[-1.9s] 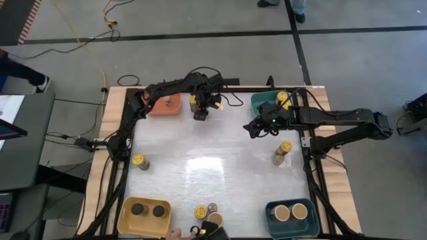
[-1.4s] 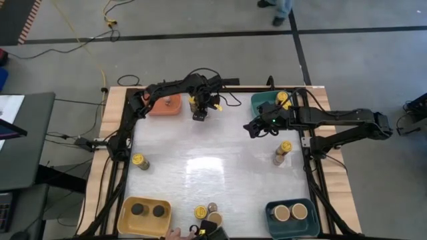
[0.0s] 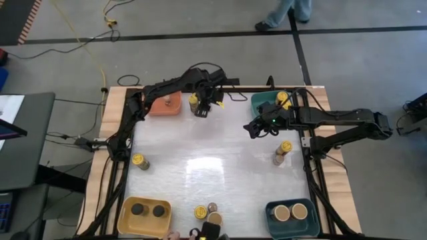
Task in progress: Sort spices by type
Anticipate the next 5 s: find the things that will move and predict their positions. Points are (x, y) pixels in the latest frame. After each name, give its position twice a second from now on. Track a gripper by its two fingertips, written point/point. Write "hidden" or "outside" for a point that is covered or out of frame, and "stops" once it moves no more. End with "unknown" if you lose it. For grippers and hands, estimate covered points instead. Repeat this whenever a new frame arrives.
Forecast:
small glass spice shaker: (205, 110) hidden hidden hidden hidden (164, 99) stops
robot's left gripper: (209, 103)/(207, 109) (175, 71)/(178, 77) (158, 75)/(163, 79) (155, 92)/(161, 94) (158, 97)/(164, 98) (160, 95)/(167, 96) (160, 94)/(167, 96) (159, 94)/(168, 96) (157, 87)/(166, 90) (173, 87)/(180, 94) (167, 94)/(173, 103)
robot's right gripper: (243, 127)/(253, 122) (243, 127)/(253, 122) (243, 127)/(253, 122) (243, 127)/(253, 122) (243, 129)/(253, 123) (243, 129)/(253, 123) (243, 129)/(253, 123) (243, 129)/(253, 123) (244, 126)/(254, 121) (269, 121)/(283, 118) (283, 146)/(297, 141)

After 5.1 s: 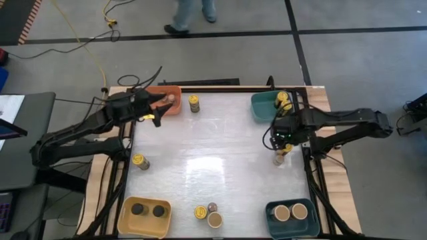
yellow-lidded spice jar: (284, 149) (284, 149) (284, 149) (271, 117) (271, 102) stops
robot's left gripper: (167, 95)/(173, 103) (169, 99)/(174, 108) (169, 100)/(174, 108) (169, 100)/(174, 108) (169, 100)/(174, 108) (169, 100)/(174, 109) stops
robot's right gripper: (281, 147)/(295, 142) (280, 148)/(294, 145) (281, 148)/(292, 145) (273, 110)/(283, 108) (266, 100)/(275, 96) (268, 99)/(276, 94) (267, 101)/(275, 96) (266, 100)/(274, 95) (266, 100)/(275, 95) (266, 100)/(276, 94) (267, 95)/(278, 89)

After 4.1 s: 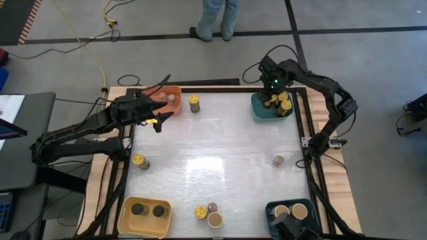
robot's left gripper: (168, 103)/(174, 112) (168, 103)/(174, 112) (168, 103)/(174, 112) (168, 103)/(174, 111) (168, 104)/(173, 112) (169, 106)/(174, 116) (169, 111)/(175, 121) (184, 134)/(188, 147) (199, 169)/(203, 187) (202, 199)/(202, 219) (202, 202)/(201, 222)
robot's right gripper: (266, 100)/(275, 95) (266, 100)/(276, 94) (267, 92)/(279, 86) (260, 89)/(271, 83) (254, 110)/(266, 105) (255, 126)/(268, 122) (264, 140)/(277, 134) (267, 148)/(280, 141) (270, 161)/(281, 150) (271, 170)/(281, 158) (271, 169)/(281, 157)

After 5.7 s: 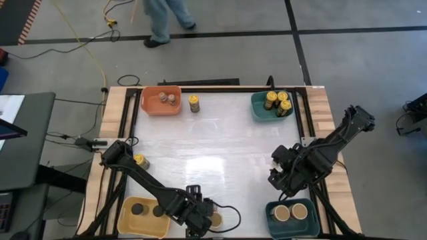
yellow-lidded spice jar: hidden hidden (205, 164) (217, 136) (225, 123) stops
robot's left gripper: (201, 205)/(201, 220) (196, 202)/(197, 214) (199, 161)/(199, 172) (220, 115)/(220, 125) (224, 119)/(224, 128) (224, 118)/(225, 127) (222, 115)/(224, 127) (206, 102)/(209, 115) (181, 114)/(186, 125) (176, 115)/(181, 126) (175, 114)/(180, 124)
robot's right gripper: (271, 169)/(281, 157) (271, 169)/(281, 157) (269, 167)/(280, 155) (263, 157)/(277, 149) (256, 149)/(270, 144) (254, 146)/(269, 142) (253, 144)/(267, 140) (234, 142)/(246, 135) (221, 127)/(230, 121) (224, 116)/(227, 105) (224, 128)/(223, 116)

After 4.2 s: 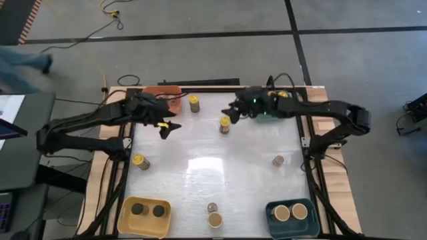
yellow-lidded spice jar: (225, 125) (225, 125) (225, 125) (225, 125) (236, 108) (255, 97) (260, 100) stops
robot's right gripper: (221, 113)/(228, 106) (225, 124)/(225, 112) (224, 127)/(223, 116) (226, 129)/(225, 119) (229, 115)/(232, 106) (262, 97)/(268, 90) (258, 104)/(263, 97) (257, 104)/(263, 96) (256, 103)/(263, 94) (259, 97)/(268, 89) (262, 116)/(273, 109)

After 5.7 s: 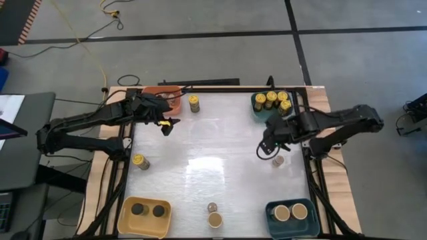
robot's left gripper: (174, 109)/(180, 119) (174, 110)/(181, 123) (174, 110)/(181, 123) (173, 111)/(180, 125) (169, 114)/(175, 129) stops
robot's right gripper: (265, 140)/(276, 131) (268, 151)/(276, 140) (253, 170)/(255, 154) (230, 199)/(230, 182) (210, 226)/(211, 208) (211, 227)/(213, 209) (212, 226)/(214, 204) (214, 231)/(213, 210) stops

